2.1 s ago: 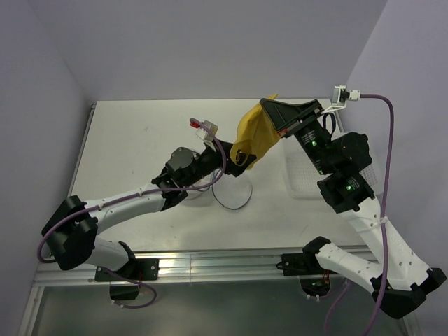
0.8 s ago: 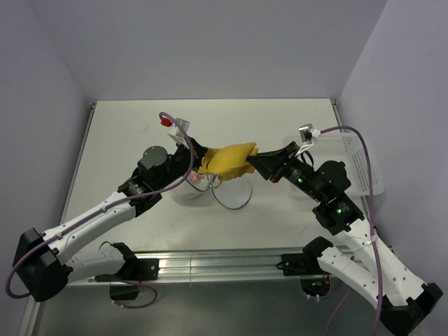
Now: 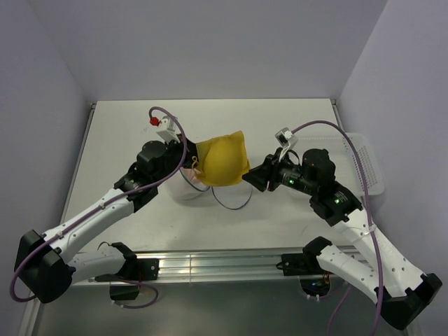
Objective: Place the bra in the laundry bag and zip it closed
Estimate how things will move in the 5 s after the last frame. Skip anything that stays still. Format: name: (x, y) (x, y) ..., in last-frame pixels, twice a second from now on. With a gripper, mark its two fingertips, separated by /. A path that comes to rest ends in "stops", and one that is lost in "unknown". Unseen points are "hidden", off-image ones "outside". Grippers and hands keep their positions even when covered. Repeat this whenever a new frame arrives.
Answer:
yellow bra: (222, 160) (216, 169) (211, 176) (210, 175) (207, 174) (204, 171) (206, 166) (204, 155) (201, 149) stops
robot's left gripper: (208, 148)/(208, 148) (201, 154)/(201, 154) (204, 161)/(204, 161) (204, 160)/(204, 160) (202, 158)/(202, 158) (202, 157)/(202, 157) (188, 145)/(201, 146) (164, 149)/(174, 147) (176, 160)/(181, 158) (179, 160)/(179, 160) (177, 165)/(184, 163)
robot's right gripper: (242, 175)/(249, 171) (236, 161)/(249, 148) (223, 158)/(236, 139) (211, 163)/(222, 143) (210, 177)/(221, 157) (212, 176)/(219, 163) (217, 168)/(217, 168) (217, 154)/(217, 154) (211, 153)/(211, 153) (206, 157)/(206, 157) (209, 153)/(209, 153)

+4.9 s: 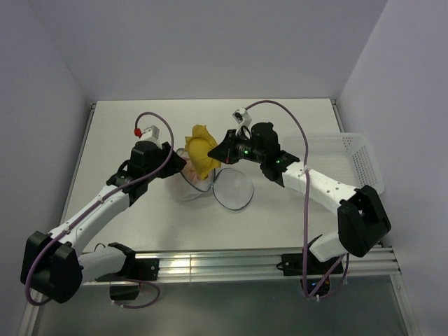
yellow bra: (201, 150) (200, 154) (199, 161) (195, 168) (194, 171) (203, 170) (201, 178) (199, 178) (194, 182) (196, 182) (199, 178)
white mesh laundry bag: (206, 181) (207, 181) (207, 181) (205, 179) (205, 178) (217, 183) (216, 189) (214, 189) (210, 190) (210, 186) (212, 182)
pale pink bra: (193, 174) (193, 175) (193, 176) hidden hidden hidden (205, 174) (206, 173) (202, 175) (202, 174) (205, 172)
robot's left gripper: (176, 165)/(185, 162) (180, 164)/(180, 164) (182, 163)/(182, 163) (186, 164)/(186, 164) (187, 159)/(187, 159) (190, 158)/(190, 158) (188, 167)/(188, 167) (185, 166)/(185, 166) (180, 173)/(180, 173) stops
robot's right gripper: (209, 153)/(209, 153) (211, 155)/(211, 155) (203, 167)/(203, 167) (197, 169)/(197, 169) (196, 176)/(196, 176) (199, 178)/(199, 178) (200, 183)/(207, 181) (218, 176)/(236, 172) (252, 205)/(268, 208) (249, 211)/(258, 214) (252, 212)/(252, 212)

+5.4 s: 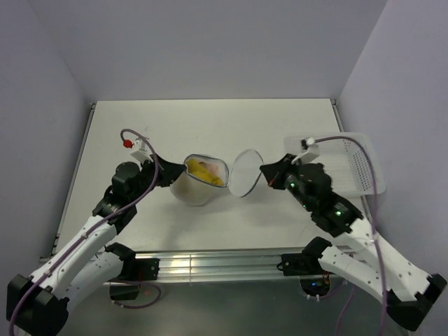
yellow bra: (202, 174) (204, 183) (205, 184) (200, 180) (198, 180) (196, 181) (195, 182) (197, 182) (204, 179) (199, 172) (199, 172)
white mesh laundry bag: (213, 178) (221, 185) (206, 185) (196, 181) (195, 181) (195, 182) (195, 182) (196, 183) (207, 181) (202, 176) (201, 176)
robot's left gripper: (184, 166)/(184, 166) (183, 175)/(183, 175) (188, 179)/(188, 179) (186, 181)/(186, 181) (184, 184)/(184, 184) (182, 191)/(182, 191) (182, 191)/(182, 191) (182, 189)/(182, 189) (183, 167)/(183, 167) (179, 164)/(179, 164) (179, 172)/(180, 171)
robot's right gripper: (262, 167)/(262, 167) (272, 176)/(272, 176) (230, 157)/(230, 157) (188, 157)/(204, 154) (212, 148)/(230, 150) (206, 150)/(213, 152) (204, 151)/(217, 155) (212, 160)/(212, 160) (226, 178)/(226, 178) (227, 177)/(241, 179) (219, 168)/(234, 177)

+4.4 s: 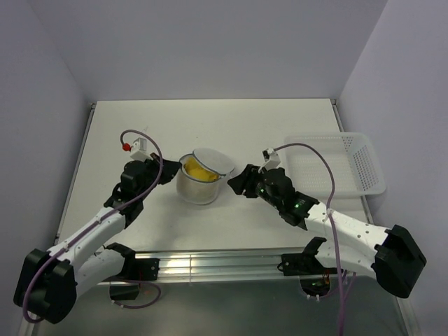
yellow bra: (199, 172) (199, 172) (198, 171) (198, 170) (209, 194) (213, 192) (212, 192) (218, 192) stops
white mesh laundry bag: (202, 176) (201, 176) (201, 175) (206, 168) (216, 180) (220, 178) (219, 179) (225, 178) (223, 182) (223, 186) (223, 188)
robot's left gripper: (180, 163)/(180, 163) (178, 171)/(181, 170) (180, 172)/(180, 172) (187, 160)/(187, 160) (176, 162)/(188, 158) (197, 165)/(208, 161) (211, 157)/(217, 154) (213, 150)/(213, 150) (207, 158)/(207, 158) (205, 169)/(205, 169) (205, 177)/(206, 176)
robot's right gripper: (229, 181)/(239, 182) (220, 169)/(236, 177) (217, 164)/(222, 167) (207, 170)/(208, 170) (219, 188)/(220, 188) (225, 186)/(226, 186) (225, 187)/(225, 187) (227, 186)/(233, 184) (228, 184)/(240, 183) (230, 188)/(244, 189) (231, 194)/(244, 197)

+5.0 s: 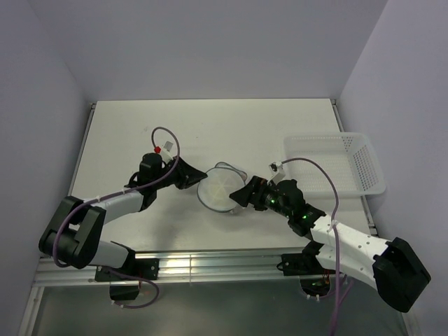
white mesh laundry bag: (223, 188) (224, 187) (225, 187) (225, 187) (225, 184) (226, 182) (227, 181) stops
robot's left gripper: (205, 177)/(206, 175) (208, 170)/(213, 165) (194, 168)/(206, 163) (201, 201)/(205, 202) (218, 218)/(226, 221) (228, 209)/(238, 213) (230, 205)/(239, 208) (224, 206)/(235, 209) (227, 203)/(233, 205) (228, 200)/(230, 201) (228, 201)/(228, 201)
robot's right gripper: (231, 194)/(244, 197) (234, 199)/(247, 202) (232, 197)/(244, 202) (234, 200)/(238, 201) (235, 196)/(235, 196) (234, 194)/(235, 194) stops

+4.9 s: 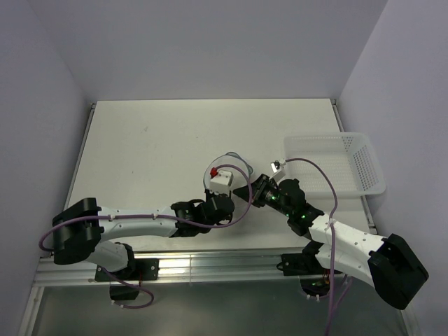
robot's left gripper: (228, 201)/(228, 201) (214, 199)/(214, 199) (198, 191)/(198, 191) (235, 205)/(244, 208) (232, 197)/(243, 200) (234, 194)/(241, 195) (237, 193)/(237, 193) (212, 196)/(212, 196) (208, 192)/(208, 192) (229, 188)/(229, 188) (230, 194)/(230, 194)
robot's right gripper: (234, 191)/(235, 191) (238, 189)/(239, 190) (241, 190)/(242, 190) (241, 187)/(242, 187) (241, 184)/(242, 184) (241, 183)/(242, 183) (242, 183)/(242, 183) (240, 186)/(241, 186) (235, 171)/(248, 174) (236, 188)/(247, 194) (236, 186)/(236, 186)

